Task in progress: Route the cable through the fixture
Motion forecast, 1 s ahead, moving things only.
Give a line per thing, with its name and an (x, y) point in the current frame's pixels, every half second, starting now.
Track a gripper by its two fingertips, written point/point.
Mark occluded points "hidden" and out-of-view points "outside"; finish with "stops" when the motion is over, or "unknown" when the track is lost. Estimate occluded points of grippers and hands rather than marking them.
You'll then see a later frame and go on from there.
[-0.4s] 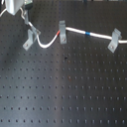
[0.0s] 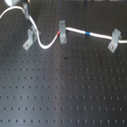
white cable: (56, 37) (55, 43) (56, 35)
robot gripper: (26, 18)/(28, 19) (30, 19)/(33, 19) (24, 19)/(27, 18)

